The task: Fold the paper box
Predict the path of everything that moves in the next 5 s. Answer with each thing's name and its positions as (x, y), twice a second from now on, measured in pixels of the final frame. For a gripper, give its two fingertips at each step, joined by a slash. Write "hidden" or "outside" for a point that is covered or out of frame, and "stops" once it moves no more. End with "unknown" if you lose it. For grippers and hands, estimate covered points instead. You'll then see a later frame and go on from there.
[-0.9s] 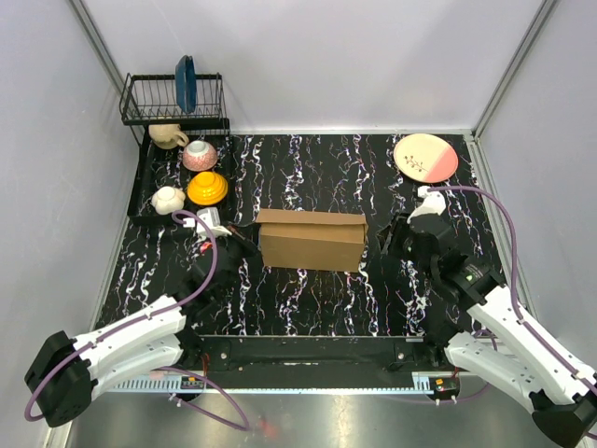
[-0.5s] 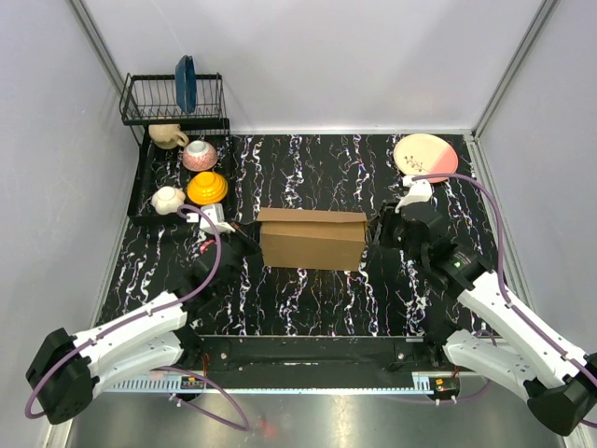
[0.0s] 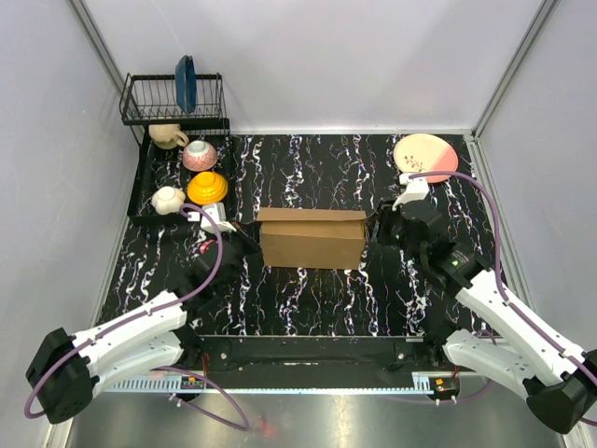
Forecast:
brown cardboard box: (312, 238) (313, 236) (313, 237) (312, 238) (312, 239) (312, 239) (311, 241) (311, 247) stops
robot's left gripper: (258, 223)/(258, 223) (260, 222)/(260, 222) (260, 222)/(260, 222) (260, 222)/(260, 222) (259, 222)/(259, 222) (260, 223)/(260, 223) (247, 230)/(260, 227) (236, 240)/(256, 239) (231, 246)/(251, 247) (262, 223)/(262, 223) (266, 230)/(266, 230)
robot's right gripper: (367, 219)/(376, 219) (365, 218)/(371, 217) (370, 204)/(373, 204) (362, 210)/(362, 210) (362, 216)/(362, 216) (357, 209)/(357, 209) (346, 212)/(346, 212) (344, 210)/(344, 210) (345, 211)/(345, 211) (345, 211)/(345, 211) (347, 216)/(347, 216)

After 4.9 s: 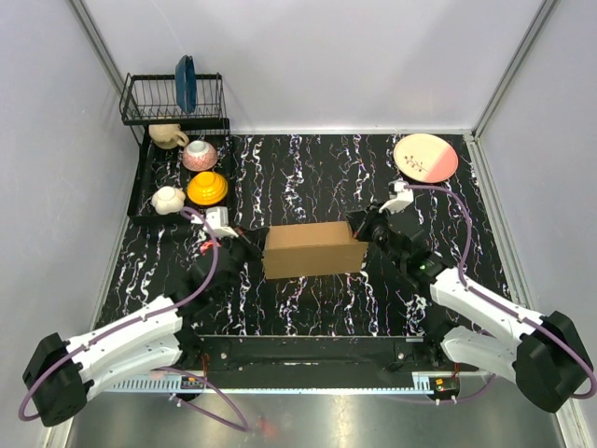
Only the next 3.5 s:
brown cardboard box: (313, 250) (313, 250) (313, 251) (313, 260) (308, 270) (306, 271) (309, 260) (311, 250)
robot's left gripper: (267, 228)/(267, 228) (263, 229)/(263, 229) (265, 233)/(265, 233) (274, 254)/(274, 254) (252, 270)/(261, 270) (240, 276)/(264, 273) (244, 262)/(265, 255) (239, 232)/(266, 223)
robot's right gripper: (347, 215)/(347, 215) (353, 217)/(358, 218) (362, 231)/(366, 232) (366, 249)/(371, 250) (372, 258)/(383, 261) (356, 273)/(370, 277) (344, 261)/(357, 266) (362, 223)/(375, 229)

